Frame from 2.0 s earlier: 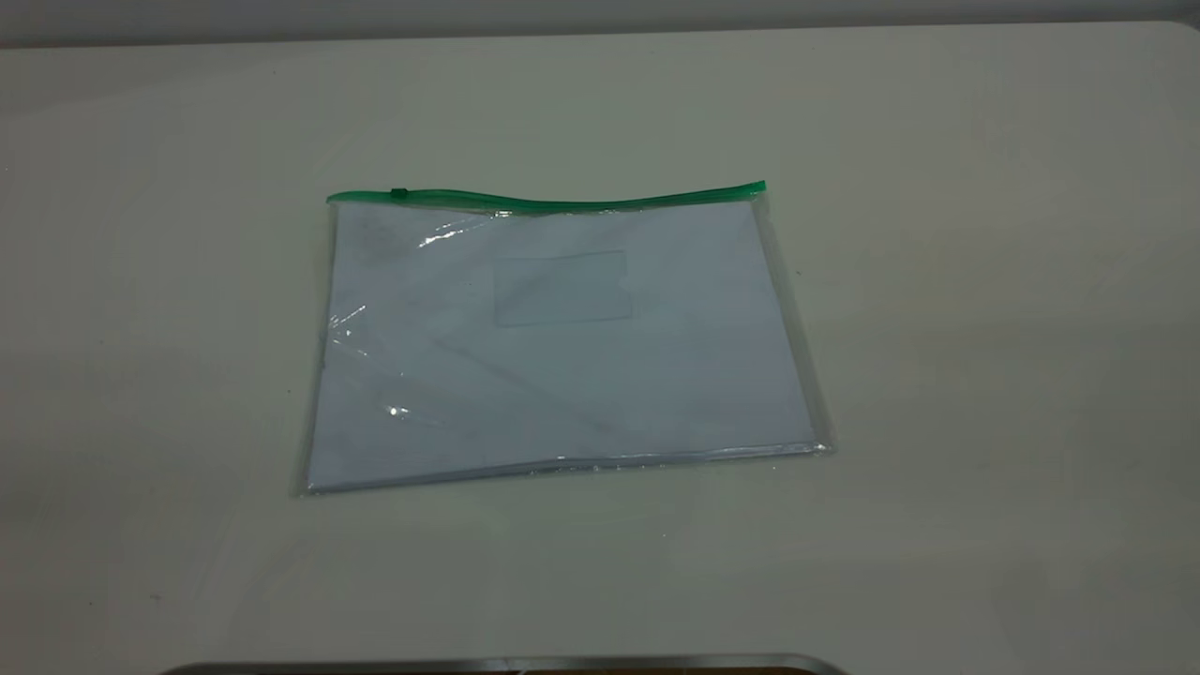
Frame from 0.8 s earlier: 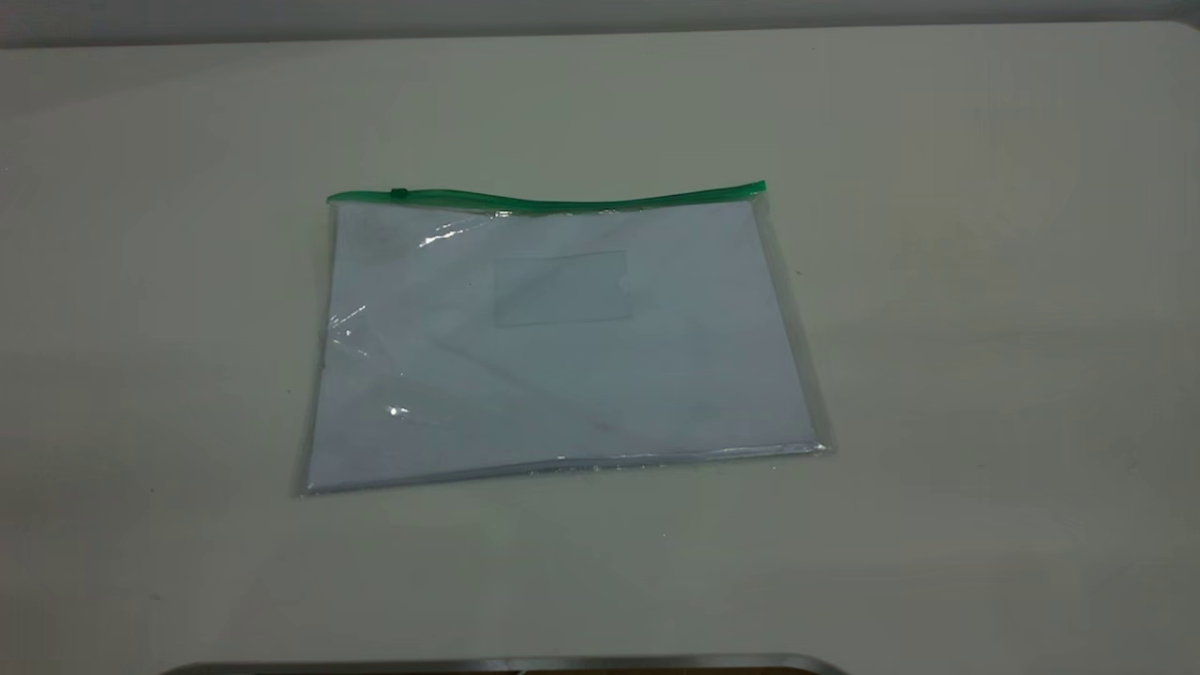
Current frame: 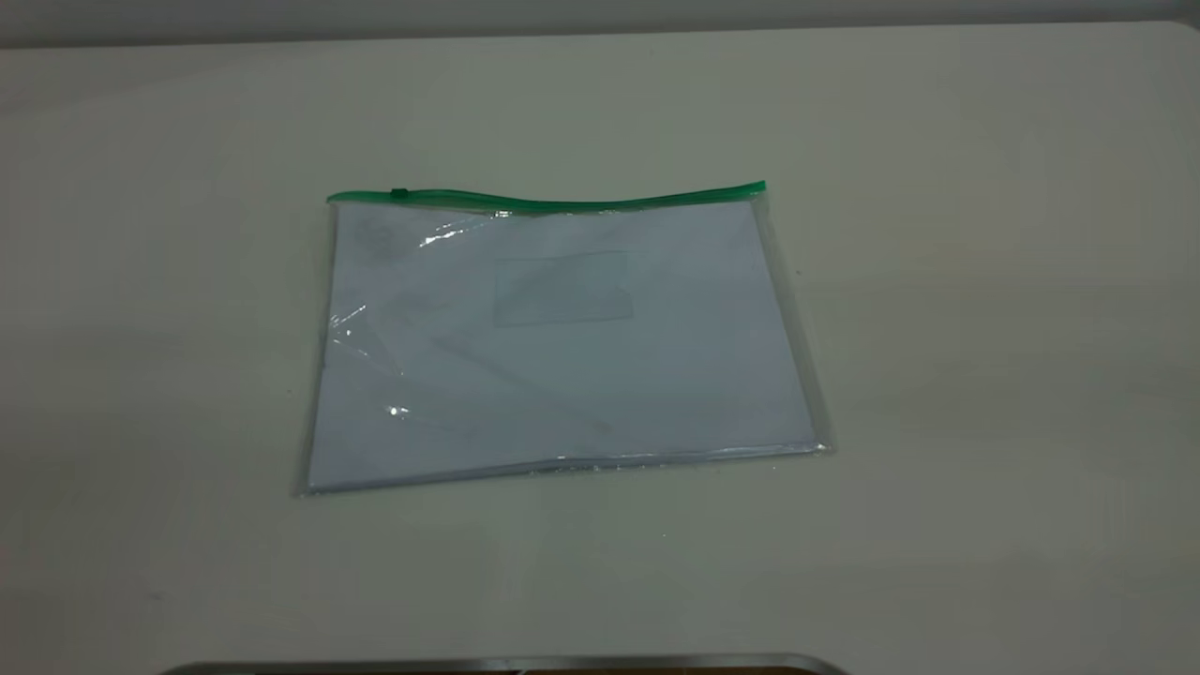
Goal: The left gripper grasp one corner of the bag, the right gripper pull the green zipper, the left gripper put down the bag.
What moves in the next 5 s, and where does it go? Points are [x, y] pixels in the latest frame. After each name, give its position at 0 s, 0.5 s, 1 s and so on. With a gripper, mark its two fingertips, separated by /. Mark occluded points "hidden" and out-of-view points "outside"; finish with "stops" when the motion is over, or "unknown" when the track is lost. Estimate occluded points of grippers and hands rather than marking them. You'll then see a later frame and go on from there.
clear document bag with green zipper: [559, 334] [559, 334] [559, 334] [560, 333] [563, 333] [565, 332] [566, 330] [570, 324] [607, 271] [621, 284] [635, 298]
robot's left gripper: outside outside outside/[58, 125] [199, 166]/[266, 157] [321, 211]/[371, 194] [358, 231]/[403, 210] [380, 226]/[413, 209] [398, 211]/[401, 210] [457, 117]/[459, 119] [499, 129]/[500, 130] [497, 153]/[498, 155]
robot's right gripper: outside outside outside outside outside outside outside outside/[751, 7] outside [508, 51]/[545, 43] [515, 92]/[554, 80]

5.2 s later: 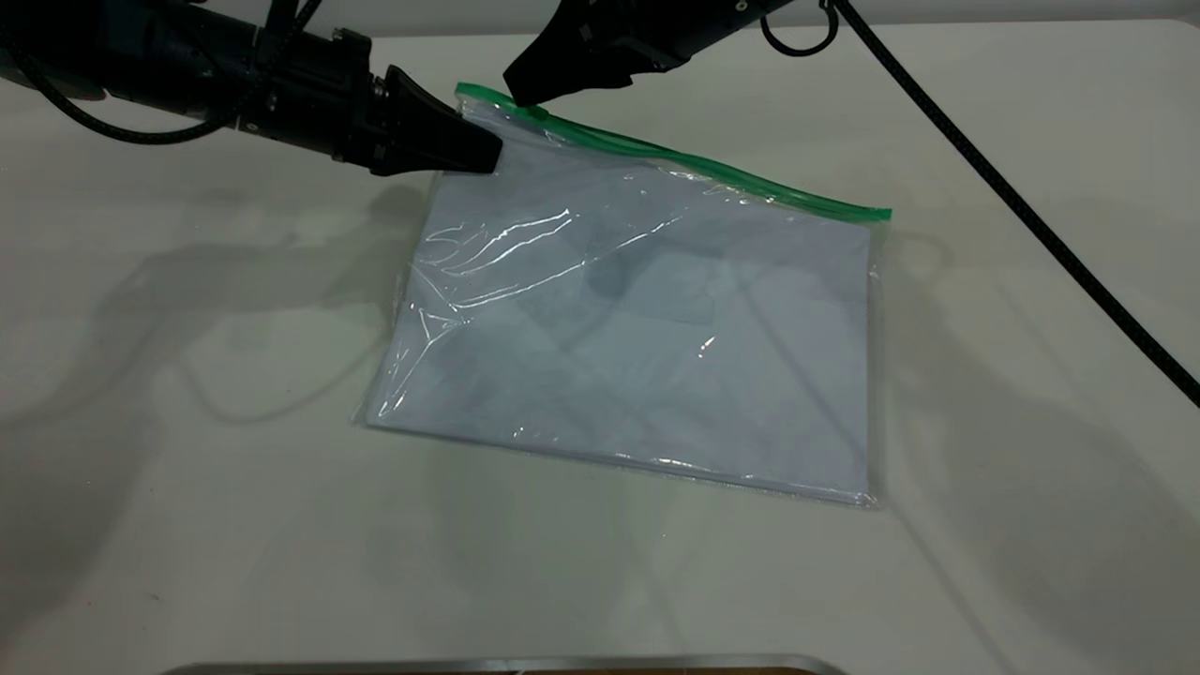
clear document bag with green zipper: [639, 302] [639, 302] [639, 302] [639, 302] [639, 302] [637, 304] [636, 304] [623, 292] [601, 271] [588, 251] [581, 234]
robot's left gripper: [497, 155]/[498, 157] [496, 156]/[497, 159] [495, 158]/[496, 160] [494, 158]/[496, 160] [494, 158]/[496, 161] [494, 159]/[496, 162] [495, 159]/[496, 161] [471, 124]/[472, 126] [463, 102]/[464, 103] [448, 75]/[449, 76] [427, 69]/[428, 70]
robot's right gripper: [513, 87]/[553, 75] [517, 103]/[556, 89] [506, 115]/[539, 103] [507, 111]/[535, 101] [511, 109]/[531, 102] [516, 127]/[533, 120] [524, 123]/[527, 122] [537, 105]/[539, 104] [570, 97]/[572, 96] [633, 87]/[636, 86] [671, 111]/[674, 109]

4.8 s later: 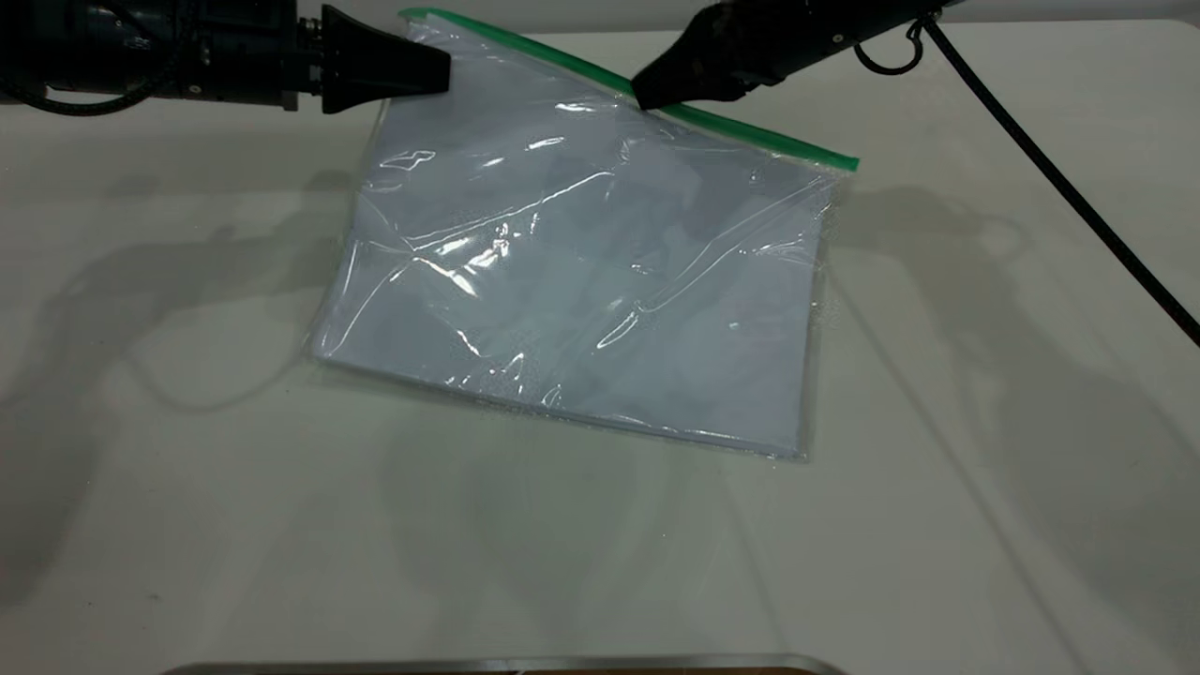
clear document bag with green zipper: [587, 240] [571, 224] [567, 223] [571, 234] [575, 244] [623, 273] [652, 295] stops
robot's left gripper: [443, 71]/[444, 72] [418, 66]/[419, 67] [409, 55]/[410, 56] [405, 54]/[406, 55] [406, 56]/[407, 57] [477, 152]/[491, 153] outside outside outside outside outside
robot's right gripper: [650, 98]/[652, 97] [693, 109]/[696, 107] [761, 95]/[764, 93] [797, 100]/[800, 98] [792, 96]/[804, 92] outside outside outside outside outside outside

